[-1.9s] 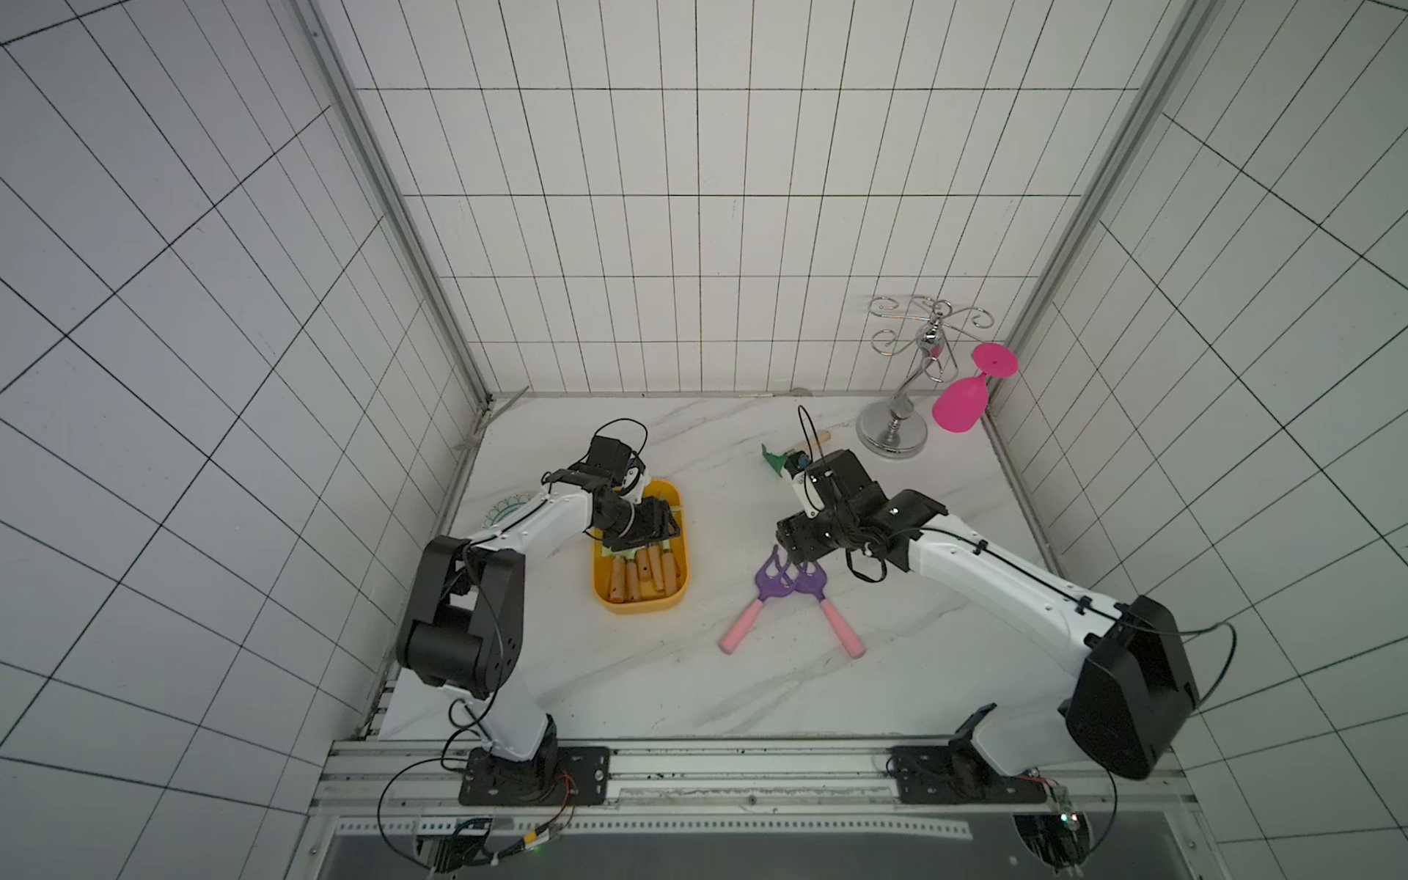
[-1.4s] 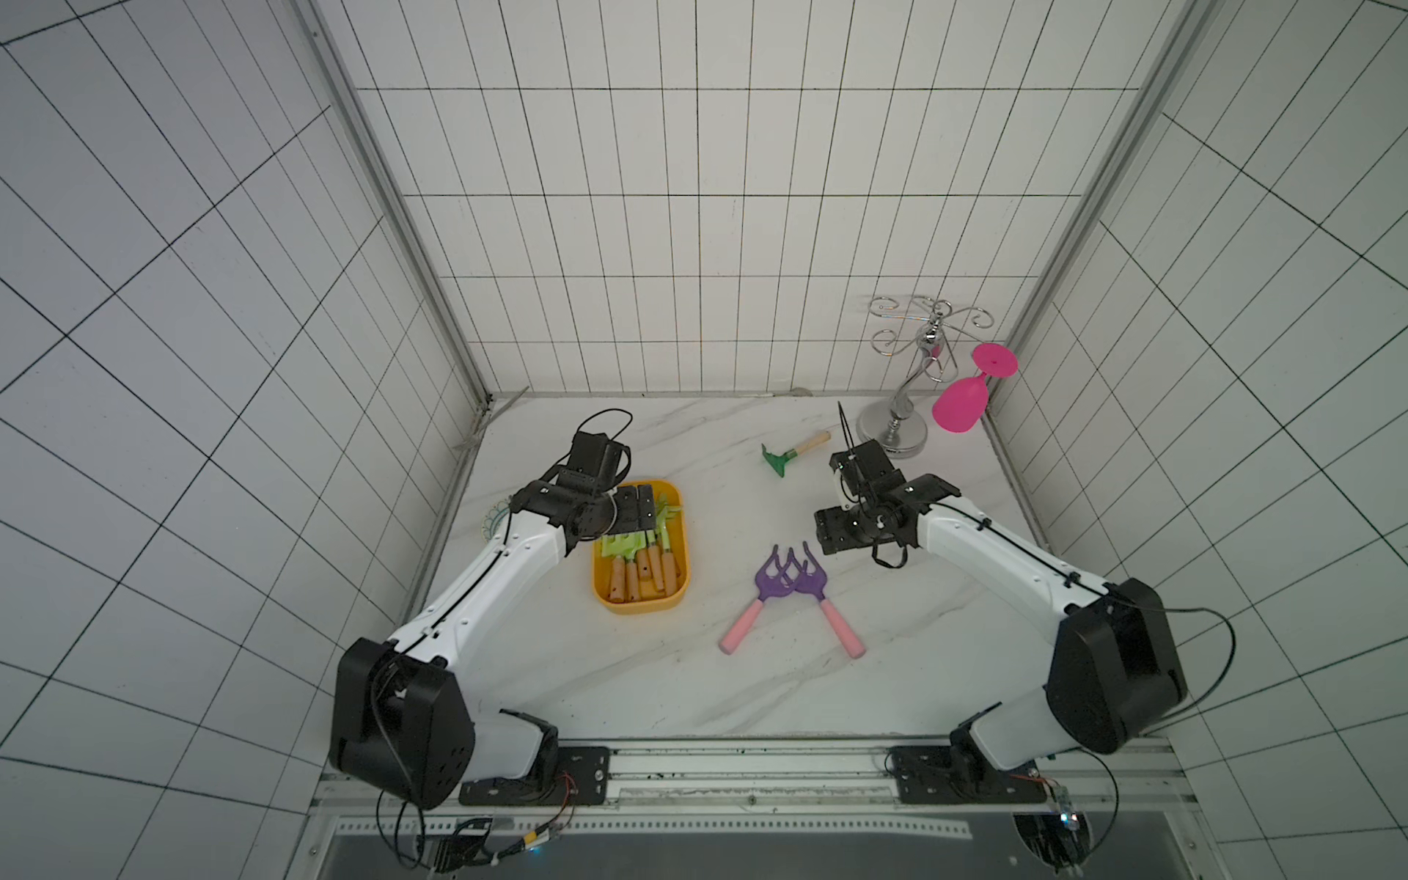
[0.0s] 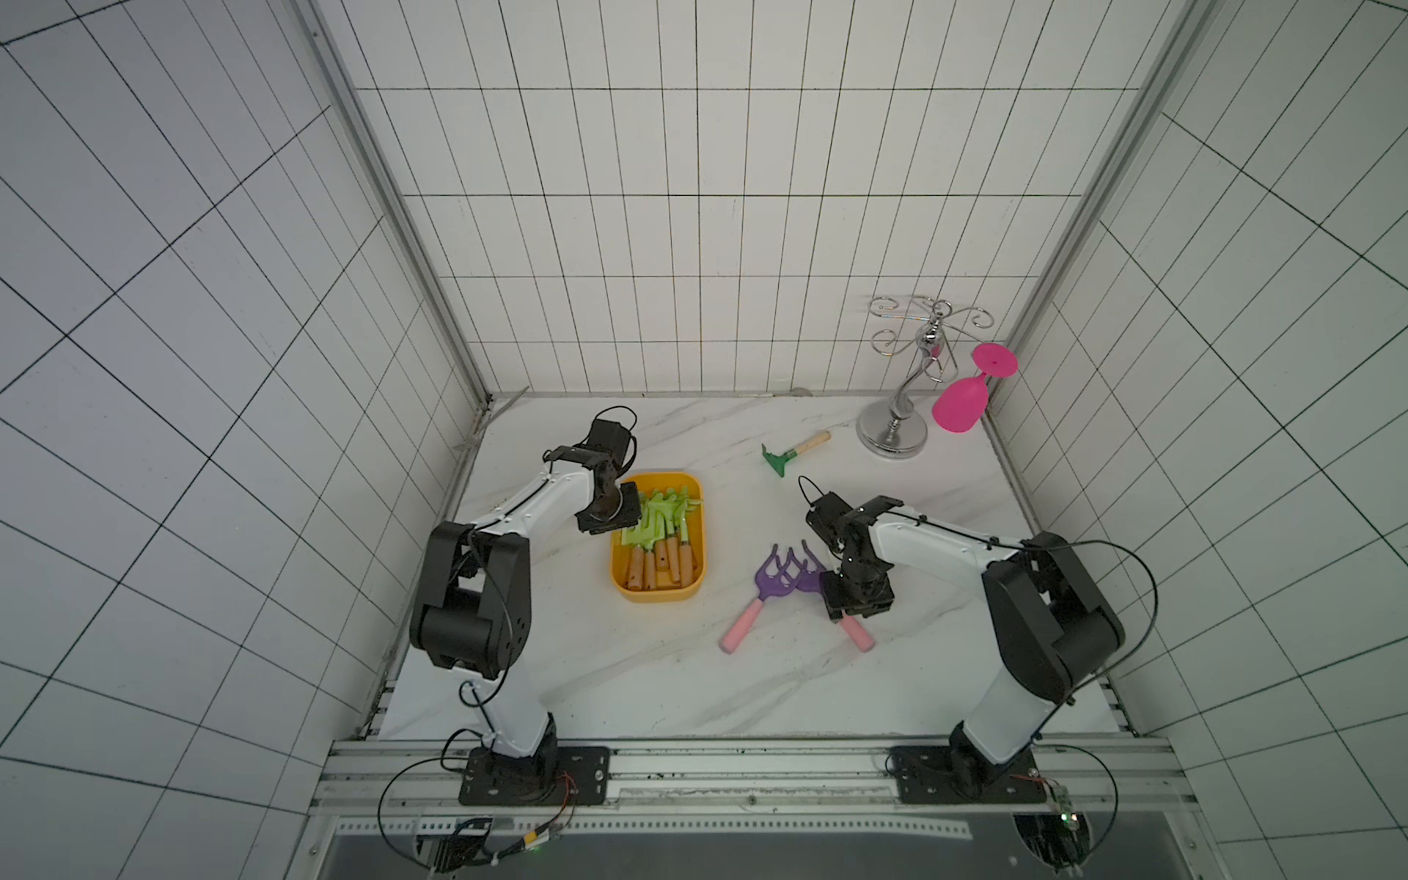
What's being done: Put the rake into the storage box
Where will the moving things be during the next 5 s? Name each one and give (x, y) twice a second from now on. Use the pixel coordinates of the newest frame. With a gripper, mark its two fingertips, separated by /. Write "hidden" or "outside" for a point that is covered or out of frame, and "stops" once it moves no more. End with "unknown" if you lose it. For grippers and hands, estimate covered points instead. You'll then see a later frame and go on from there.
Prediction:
purple rake with pink handle: (832, 596) (840, 596) (840, 543) (816, 507) (777, 504) (771, 511) (753, 515) (702, 504) (667, 519) (658, 528) (650, 532)
robot's left gripper: (611, 526)/(631, 521) (605, 509)/(646, 501) (638, 521)/(682, 513) (716, 530)/(753, 524) (747, 533)/(784, 530) (751, 527)/(780, 522) (770, 521)/(777, 520) (707, 507)/(713, 505) (671, 520)/(677, 518) (663, 530)/(668, 528) (636, 531)/(661, 523)
robot's right gripper: (834, 620)/(864, 615) (854, 625)/(869, 621) (878, 578)/(891, 574) (816, 529)/(828, 527) (774, 546)/(785, 544) (764, 557)/(775, 554) (763, 557)/(773, 554) (774, 543)/(806, 530) (779, 561)/(812, 547) (780, 570)/(813, 557) (776, 575)/(809, 562)

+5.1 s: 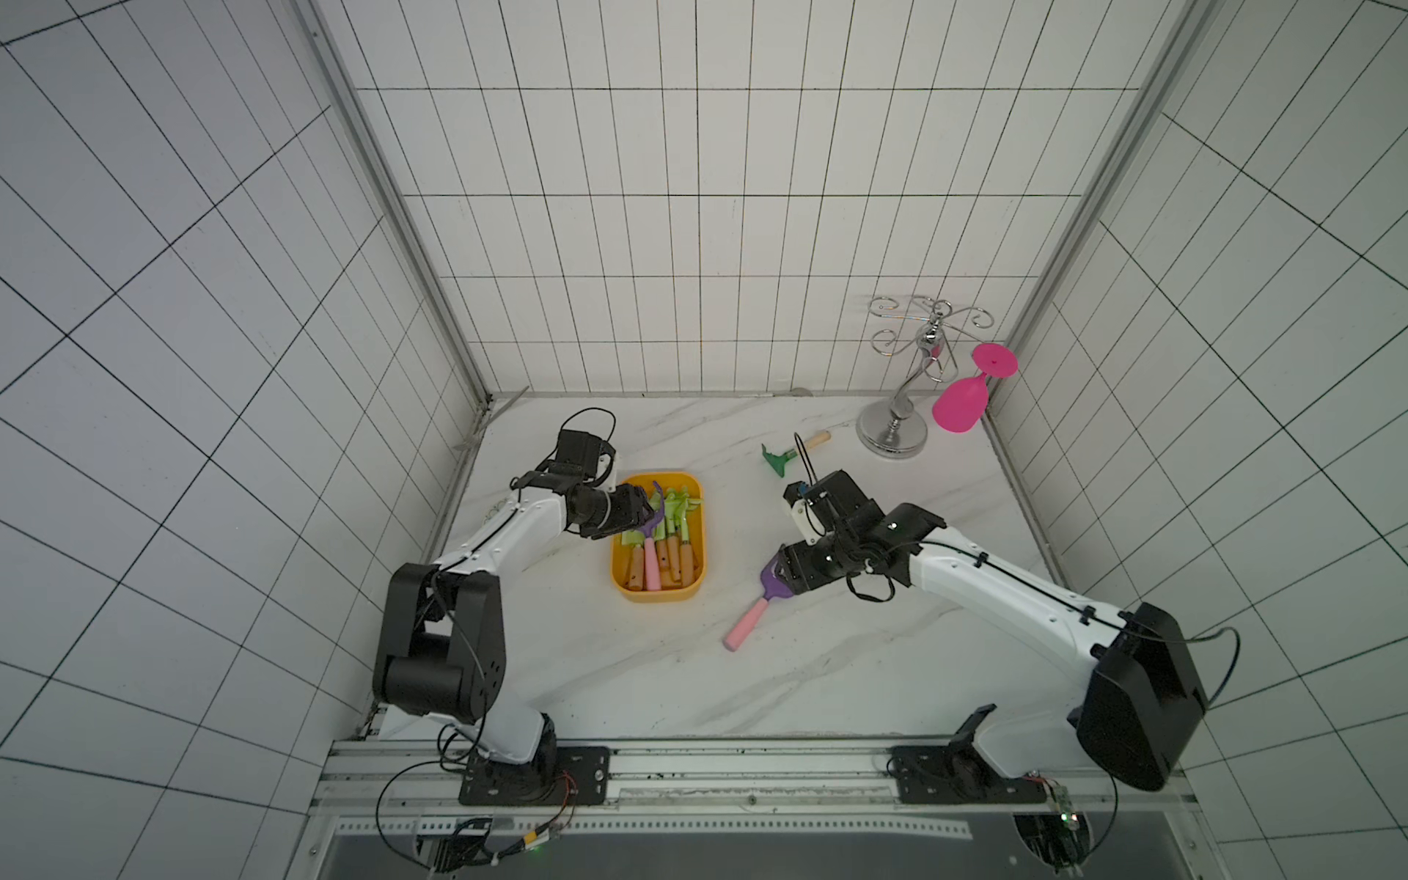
purple rake with pink handle: (766, 596) (766, 596) (766, 596) (766, 596) (766, 592) (707, 528) (666, 513) (651, 533) stops
robot's left gripper: (627, 523)/(653, 515) (656, 523)/(688, 526) (724, 581)/(751, 600) (744, 602)/(767, 618) (756, 612)/(764, 617) (715, 507)/(725, 508) (650, 528)/(659, 526) (651, 546)/(660, 543) (639, 556)/(669, 547) (628, 501)/(665, 494) (611, 517)/(648, 513)
robot's right gripper: (776, 576)/(809, 563) (773, 595)/(805, 585) (823, 545)/(860, 546) (855, 546)/(893, 552) (857, 548)/(895, 553) (856, 550)/(893, 556) (852, 553)/(888, 558) (851, 556)/(887, 560) (846, 558)/(882, 563) (807, 488)/(840, 490) (770, 462)/(799, 460)

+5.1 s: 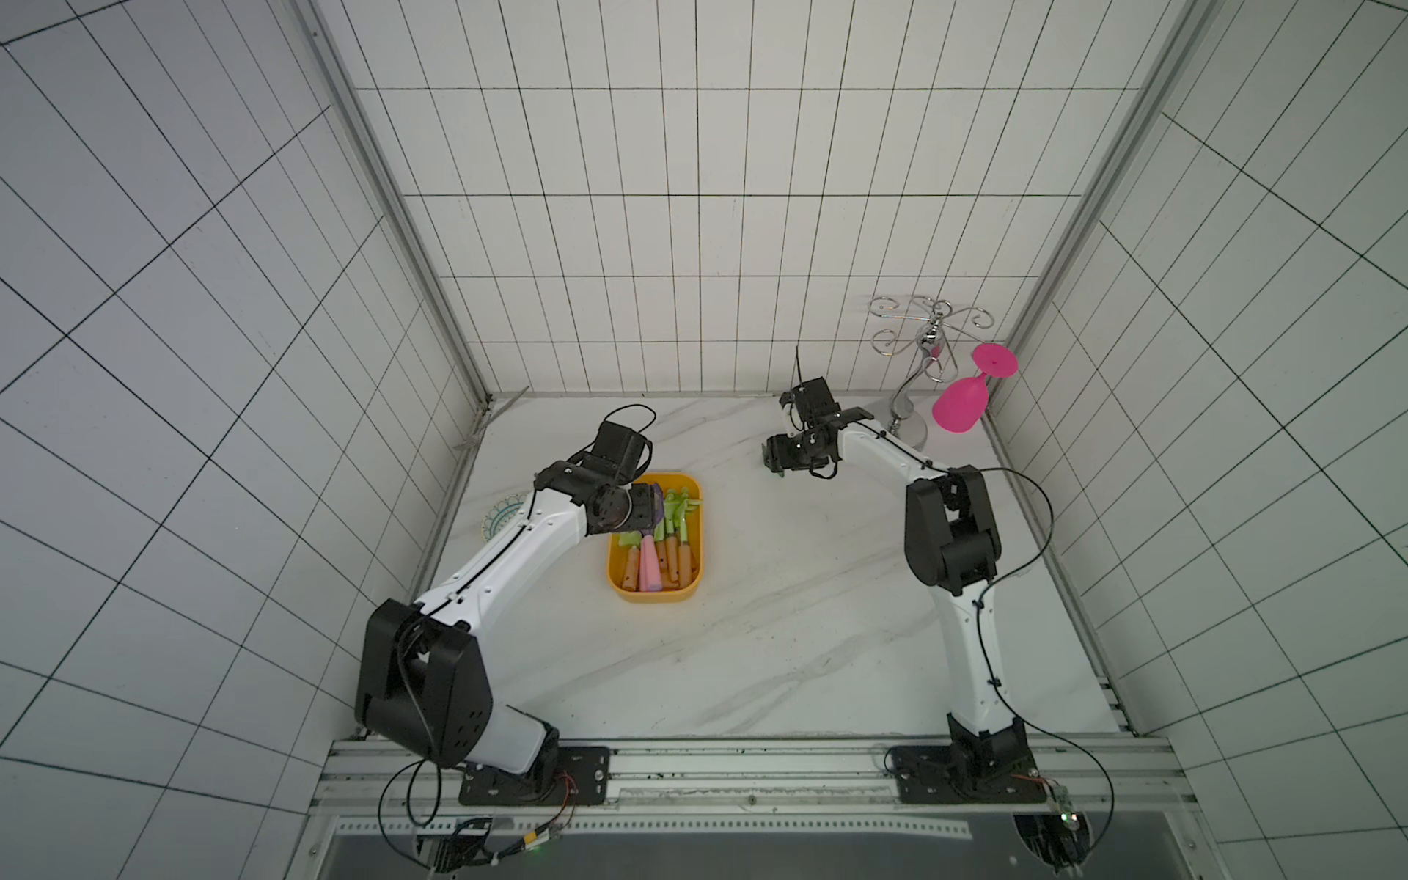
dark green rake with wooden handle: hidden hidden hidden hidden (769, 481) (767, 490) (757, 478) (746, 484) (732, 492) (682, 500) (673, 521)
robot's left gripper: (610, 516)/(647, 513) (606, 520)/(642, 516) (607, 526)/(643, 522) (606, 524)/(642, 520) (604, 523)/(640, 518) (653, 519)/(689, 510) (721, 513)/(755, 505) (740, 507)/(767, 501) (748, 499)/(756, 497) (670, 503)/(677, 501) (675, 533)/(682, 531)
robot's right gripper: (764, 462)/(791, 459) (725, 480)/(751, 477) (754, 480)/(782, 469) (781, 490)/(804, 473) (783, 498)/(791, 492) (782, 519)/(790, 514) (769, 518)/(779, 513) (758, 533)/(767, 528) (742, 544)/(770, 529) (767, 539)/(806, 516) (774, 550)/(814, 528)

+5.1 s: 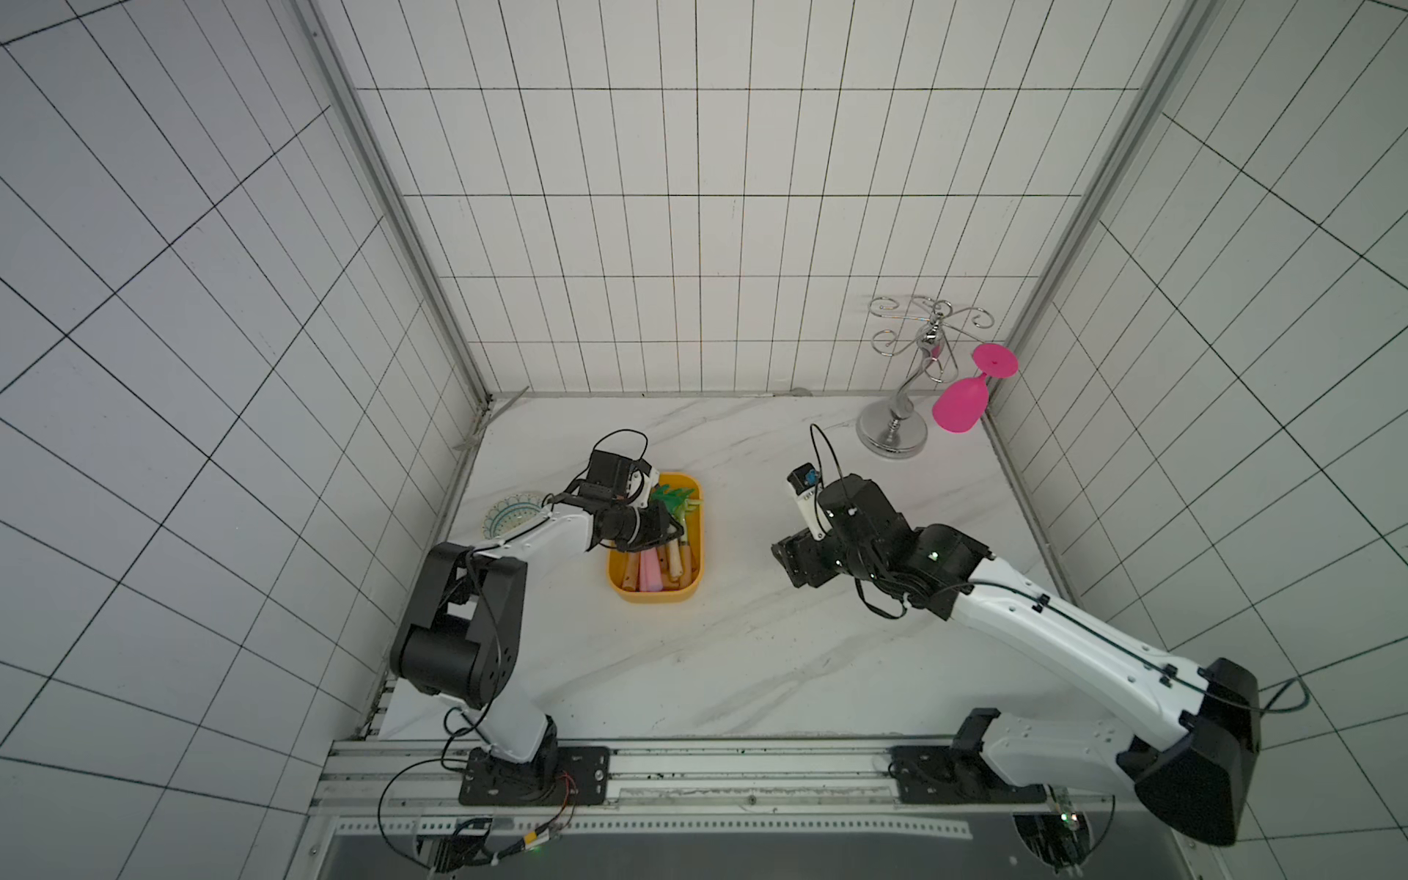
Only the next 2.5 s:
robot's left gripper: (676, 534)/(683, 532) (664, 525)/(688, 517) (619, 490)/(650, 483) (522, 523)/(574, 503) (524, 514)/(575, 500) (523, 505)/(574, 492)
robot's right gripper: (775, 550)/(814, 527) (780, 546)/(820, 525) (799, 534)/(846, 517) (930, 502)/(987, 515) (926, 506)/(979, 518) (918, 500)/(971, 509)

